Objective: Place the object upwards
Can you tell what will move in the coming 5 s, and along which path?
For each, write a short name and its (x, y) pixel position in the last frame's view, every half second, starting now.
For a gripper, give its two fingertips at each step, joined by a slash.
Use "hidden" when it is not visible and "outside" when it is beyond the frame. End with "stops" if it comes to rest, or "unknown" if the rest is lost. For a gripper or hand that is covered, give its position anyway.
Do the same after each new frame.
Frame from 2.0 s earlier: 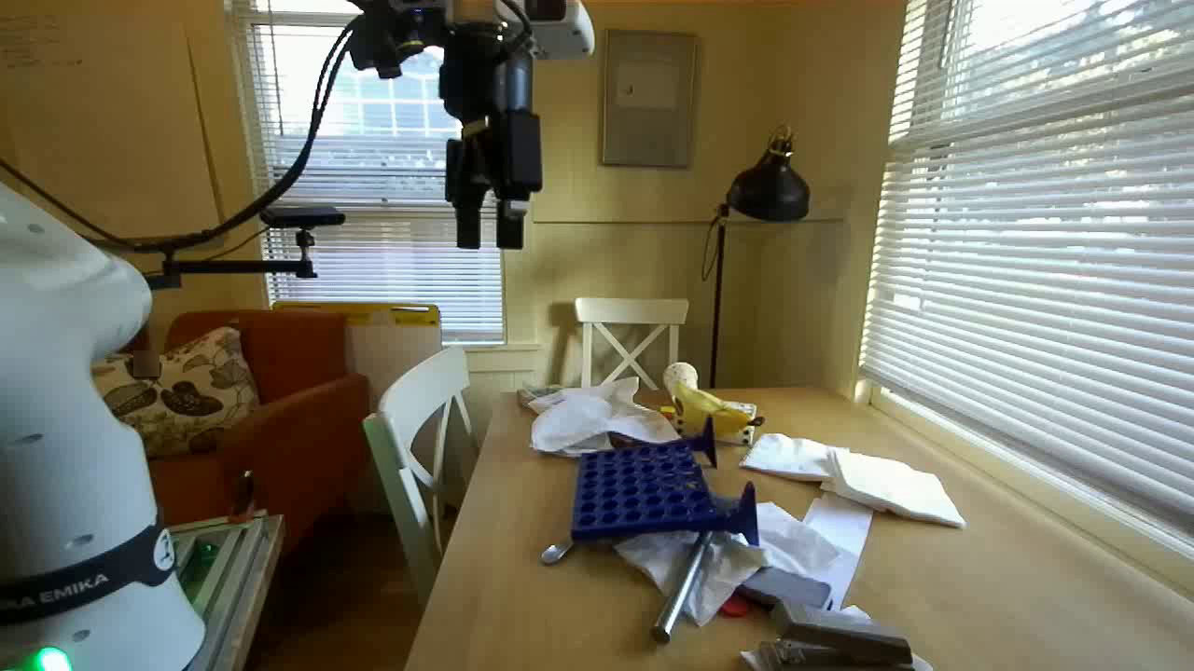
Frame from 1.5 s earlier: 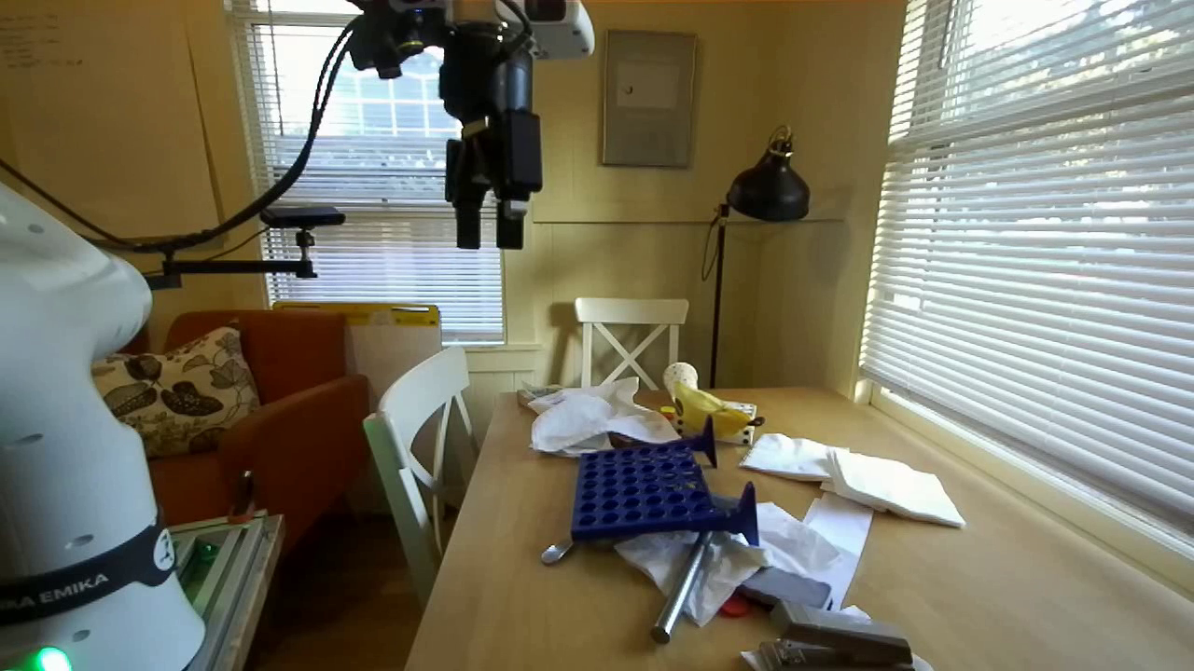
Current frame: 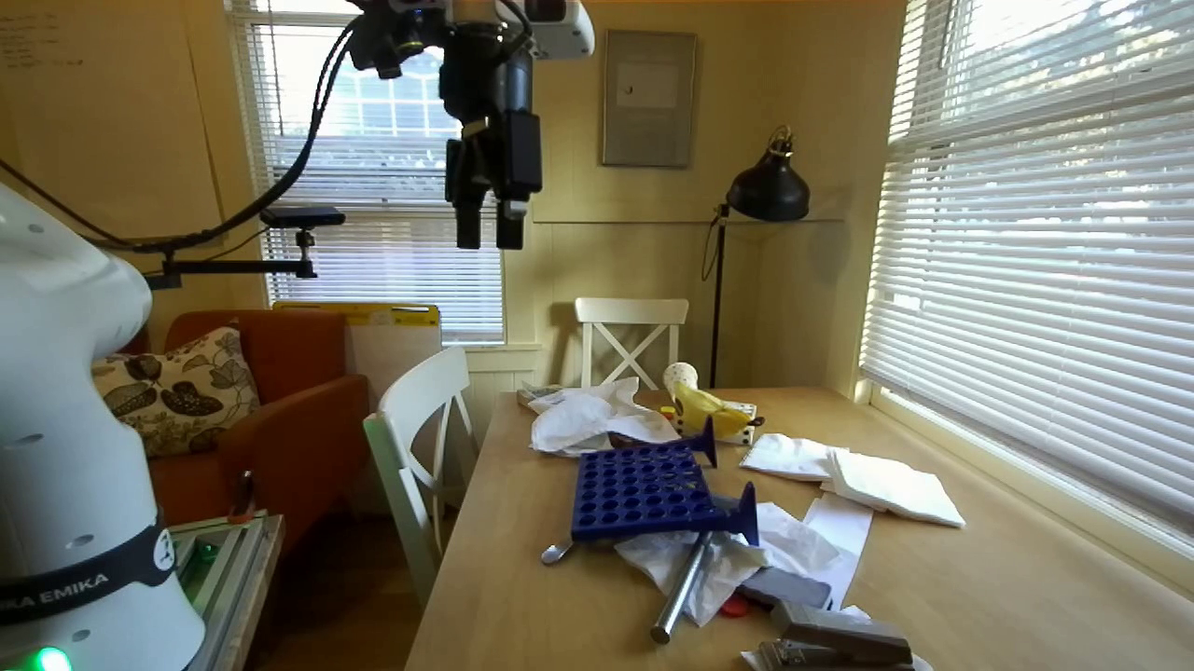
gripper: (511, 248)/(474, 249) (484, 298)/(456, 277) (457, 368)/(448, 339) (441, 386)/(440, 358) (402, 478)/(422, 423) (490, 481)/(511, 433) (487, 498)/(507, 451) (521, 516)/(533, 471) (536, 552)/(543, 507) (545, 558)/(553, 514) (572, 553)/(586, 506)

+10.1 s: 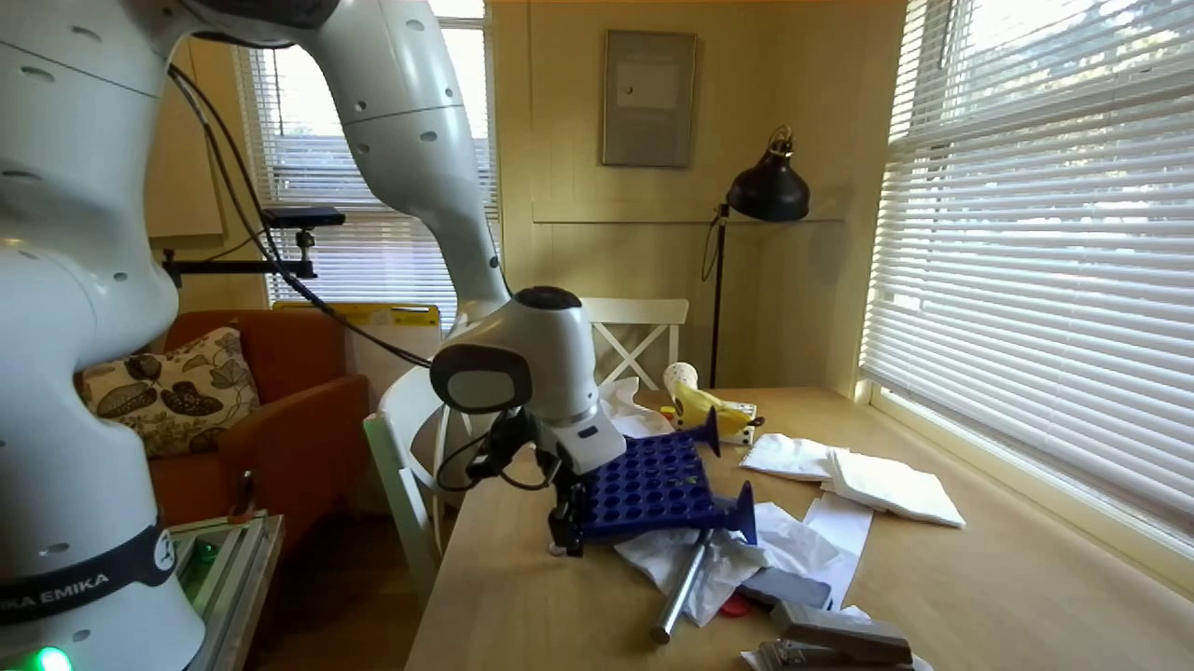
gripper: (576, 554)/(586, 521) (585, 545)/(587, 539) (605, 502)/(606, 501) (639, 478)/(642, 471) (631, 501)/(646, 470) (618, 516)/(651, 465) (586, 532)/(610, 474) (607, 531)/(629, 472) (608, 535)/(625, 474) (599, 548)/(615, 487) (596, 539)/(609, 479)

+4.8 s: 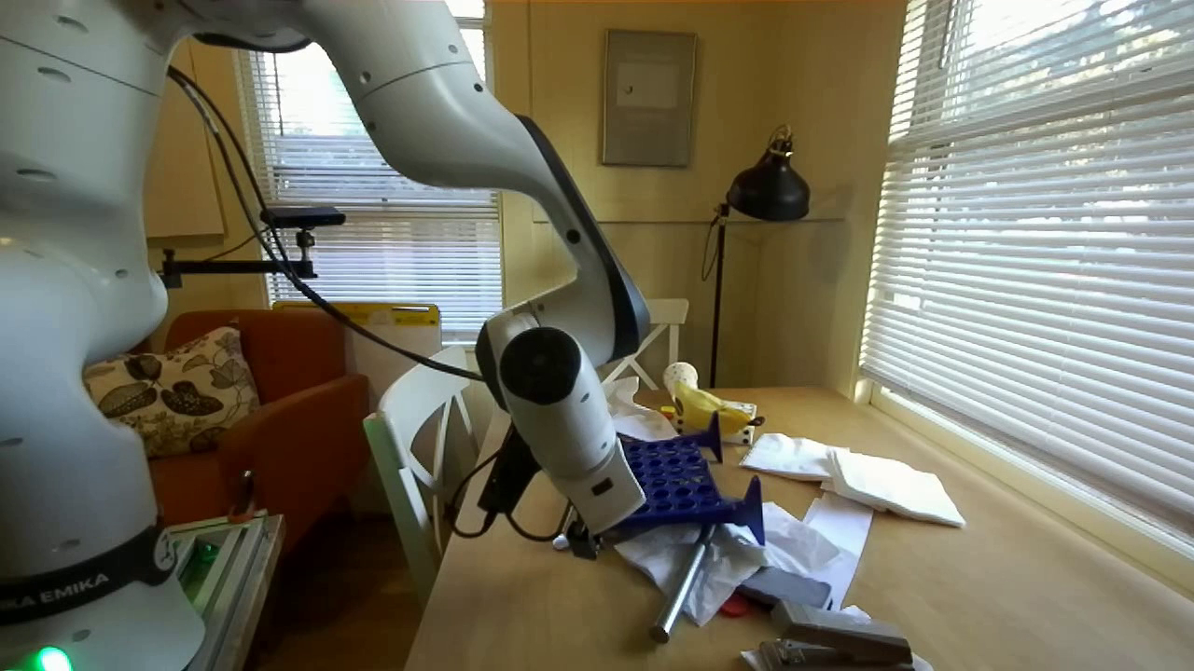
blue Connect Four grid: (659, 485) (659, 485) (659, 485) (666, 471) (679, 457) (697, 442) (714, 447) (758, 426) (802, 404) (797, 413) (774, 422)
large folded white napkin: (892, 486) (892, 486) (892, 486) (892, 486) (892, 486) (892, 486) (892, 486) (906, 490) (920, 494) stops
gripper: (596, 546)/(612, 485) (594, 538)/(604, 478) (593, 538)/(601, 486) (606, 514)/(609, 492) (611, 483)/(614, 467) (628, 443)/(633, 431) (642, 438)/(649, 427) (689, 415)/(698, 406) (746, 370)/(757, 362) (742, 377)/(754, 371) (728, 378)/(740, 374)

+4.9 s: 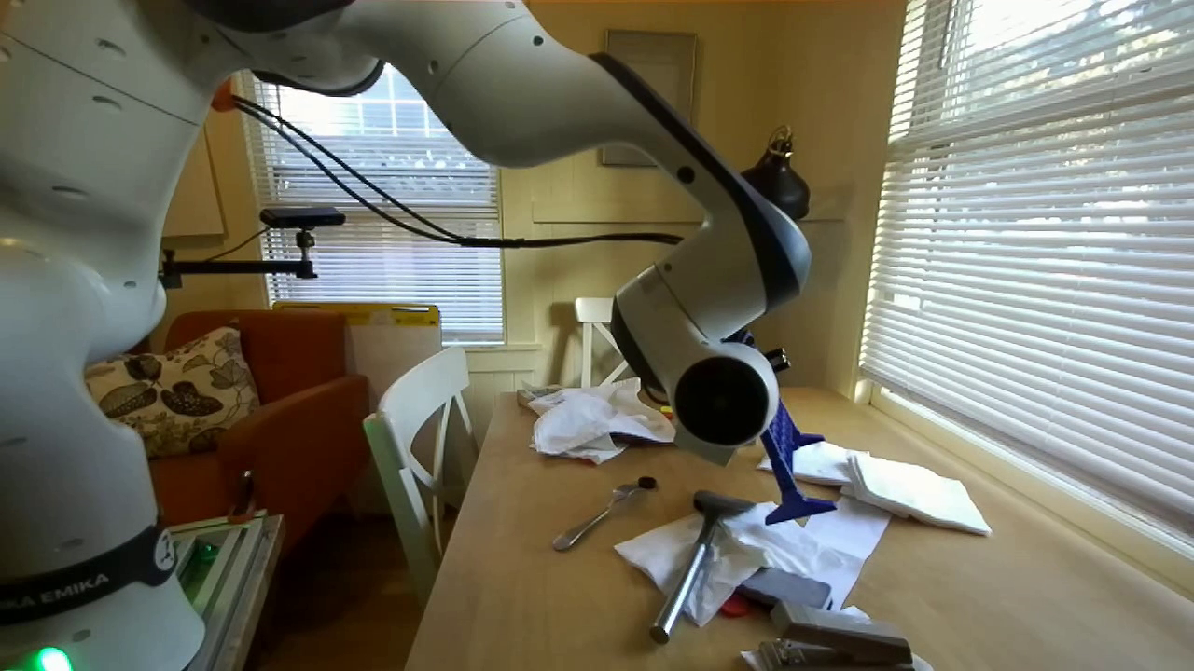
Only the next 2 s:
gripper: (728, 378)/(740, 374) (730, 383)/(743, 380) (745, 382)/(759, 381) (740, 398)/(785, 395) (738, 393)/(796, 366)

